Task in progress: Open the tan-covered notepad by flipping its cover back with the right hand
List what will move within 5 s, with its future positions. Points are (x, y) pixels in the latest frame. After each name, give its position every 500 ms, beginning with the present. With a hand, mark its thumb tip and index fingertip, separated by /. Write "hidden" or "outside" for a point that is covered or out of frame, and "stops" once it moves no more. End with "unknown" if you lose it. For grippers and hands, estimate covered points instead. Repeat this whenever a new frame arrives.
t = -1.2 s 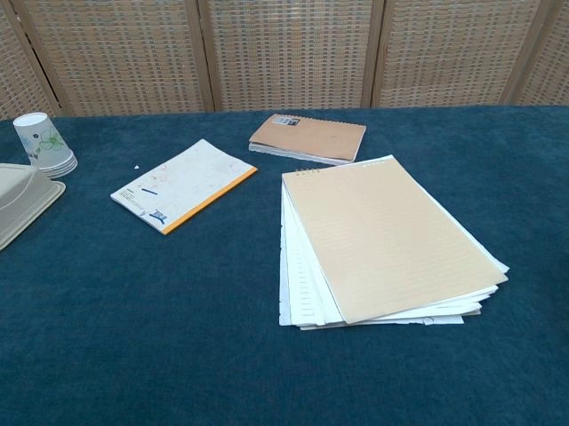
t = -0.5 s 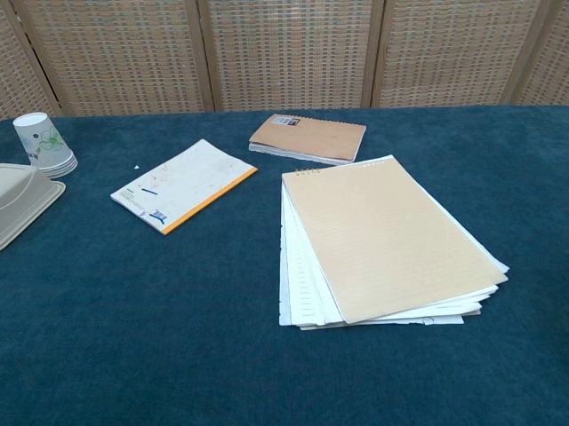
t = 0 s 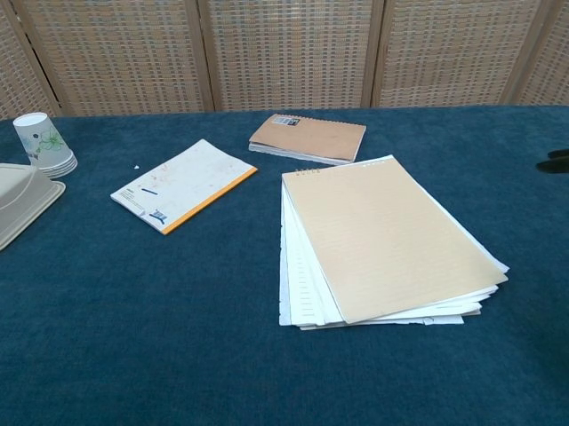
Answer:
large tan-covered notepad: (380, 244) (380, 244) (380, 244) (380, 244) (380, 244) (378, 242) (374, 238) (371, 238) (384, 252) (412, 280) (459, 332)
right robot hand: (567, 300)/(536, 166) (510, 324)/(464, 198) (479, 321)/(436, 206) (456, 316)/(415, 209) (444, 309)/(407, 211) (436, 298)/(404, 218) (423, 273)/(392, 211) (405, 244)/(378, 209) (411, 223)/(390, 205) (442, 222)/(424, 204) (511, 276)/(484, 253)

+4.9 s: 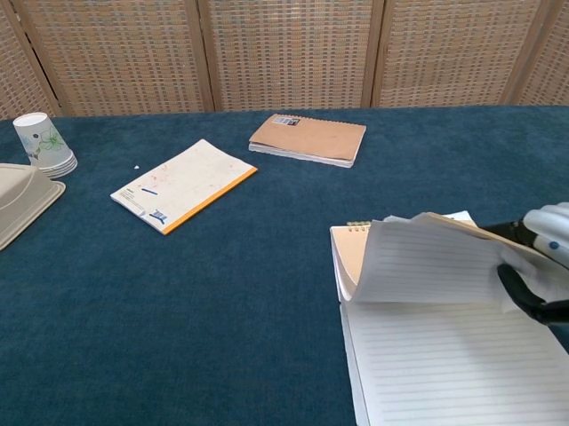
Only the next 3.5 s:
large tan-covered notepad: (453, 327) (480, 356) (490, 367) (476, 337) (443, 290) (408, 262) (398, 258) (398, 270)
right robot hand: (501, 267)/(477, 245) (552, 310)/(514, 284) (564, 314)/(526, 289) (527, 240)/(494, 217) (455, 144)/(431, 125) (388, 93)/(369, 80) (373, 93)/(355, 77) (381, 135)/(354, 82)

